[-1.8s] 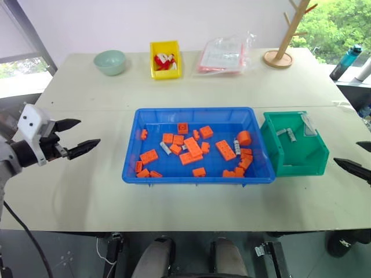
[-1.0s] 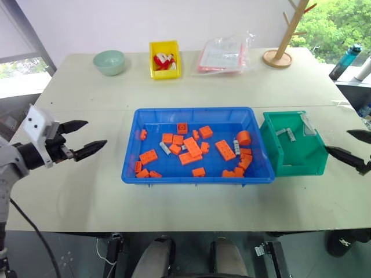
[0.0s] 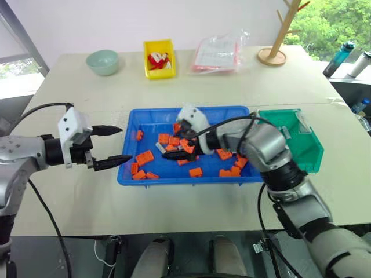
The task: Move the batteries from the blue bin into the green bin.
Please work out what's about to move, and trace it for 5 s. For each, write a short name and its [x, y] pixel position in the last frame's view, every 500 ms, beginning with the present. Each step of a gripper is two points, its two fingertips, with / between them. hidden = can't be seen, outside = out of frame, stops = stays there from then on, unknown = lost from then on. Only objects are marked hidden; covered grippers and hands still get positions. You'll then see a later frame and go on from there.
small gray brick: [161, 148] [158, 149] [153, 151] [167, 129] [270, 117] hidden hidden hidden hidden hidden hidden
left gripper: [123, 130]/[133, 156] [126, 136]/[135, 162] [126, 132]/[136, 159] [128, 132]/[138, 158] [137, 132]/[146, 156] [142, 129]/[151, 154] [144, 128]/[154, 154] [143, 129]/[154, 155] [142, 130]/[153, 155] [142, 127]/[153, 153] [144, 127]/[155, 153]
right gripper: [173, 136]/[162, 155] [161, 140]/[152, 160] [152, 146]/[148, 155] [166, 128]/[163, 131] [267, 117]/[265, 119] [276, 108]/[264, 115] [227, 120]/[217, 138] [196, 132]/[191, 156] [194, 134]/[189, 157] [196, 137]/[189, 158] [197, 143]/[192, 155]

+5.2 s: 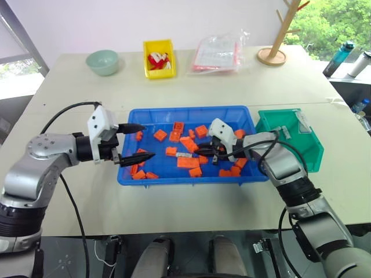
small gray brick: [184, 155] [183, 156] [180, 157] [181, 156] [181, 155] [181, 155] [181, 151] [181, 149] [183, 147] [271, 120] [286, 149]
long orange brick: [190, 145] [170, 127] [157, 143] [155, 145] [156, 145] [156, 145] [156, 145] [156, 145] [156, 145] [161, 144] [162, 144]
left gripper: [146, 127]/[155, 154] [150, 133]/[159, 159] [155, 135]/[163, 162] [155, 135]/[164, 162] [154, 133]/[164, 160] [157, 130]/[166, 158] [155, 126]/[164, 153] [155, 128]/[165, 155] [157, 128]/[166, 155] [164, 132]/[173, 159] [172, 129]/[178, 156]
right gripper: [197, 146]/[194, 152] [179, 129]/[175, 136] [183, 135]/[180, 145] [181, 148]/[180, 158] [180, 145]/[178, 156] [180, 145]/[178, 155] [180, 140]/[176, 151] [183, 145]/[181, 155] [186, 145]/[183, 151] [278, 115]/[270, 121] [290, 128]/[275, 137]

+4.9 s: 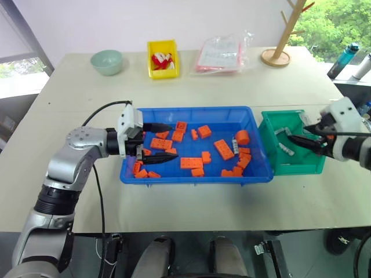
left gripper: [173, 128]/[179, 155] [169, 132]/[176, 160] [168, 132]/[175, 160] [166, 133]/[174, 161] [166, 133]/[175, 161] [167, 131]/[176, 159] [167, 130]/[176, 158] stops
right gripper: [303, 128]/[287, 137] [238, 130]/[225, 138] [240, 135]/[227, 141] [242, 139]/[230, 144] [241, 141]/[232, 144] [240, 143]/[231, 146] [231, 145]/[222, 149] [230, 145]/[222, 148] [237, 144]/[227, 147] stops

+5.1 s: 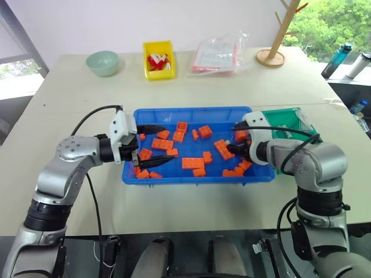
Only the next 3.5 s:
small gray brick: [231, 147] [230, 148] [226, 150] [225, 151] [226, 151] [225, 149] [234, 144] [283, 130]
long orange brick: [224, 149] [223, 150] [216, 152] [219, 156] [220, 157] [218, 160] stops
left gripper: [166, 128]/[174, 156] [166, 128]/[174, 156] [163, 129]/[172, 157] [163, 130]/[172, 158] [163, 127]/[172, 155] [163, 127]/[171, 155] [160, 128]/[169, 156] [154, 122]/[162, 149]
right gripper: [234, 144]/[227, 147] [231, 144]/[225, 146] [224, 146]/[218, 149] [229, 146]/[220, 152] [230, 143]/[220, 148] [228, 146]/[219, 152] [235, 143]/[230, 146] [287, 128]/[279, 133]

